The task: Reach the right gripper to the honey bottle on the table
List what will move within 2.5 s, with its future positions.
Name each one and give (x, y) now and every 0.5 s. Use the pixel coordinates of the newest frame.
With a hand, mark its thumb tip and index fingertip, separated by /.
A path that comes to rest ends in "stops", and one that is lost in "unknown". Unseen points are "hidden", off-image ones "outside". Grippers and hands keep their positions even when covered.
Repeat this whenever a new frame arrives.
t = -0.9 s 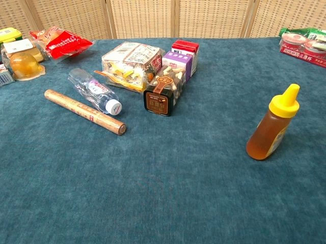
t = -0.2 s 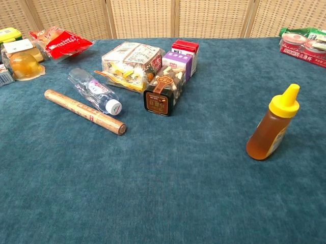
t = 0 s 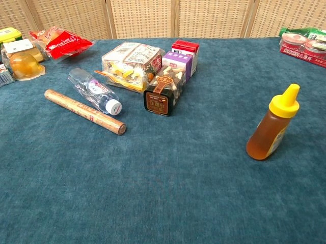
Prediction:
gloved robot hand: outside (325, 128)/(302, 75) (316, 137)/(289, 82) (298, 140)/(273, 85) (284, 135)/(265, 93) (282, 130)/(270, 99)

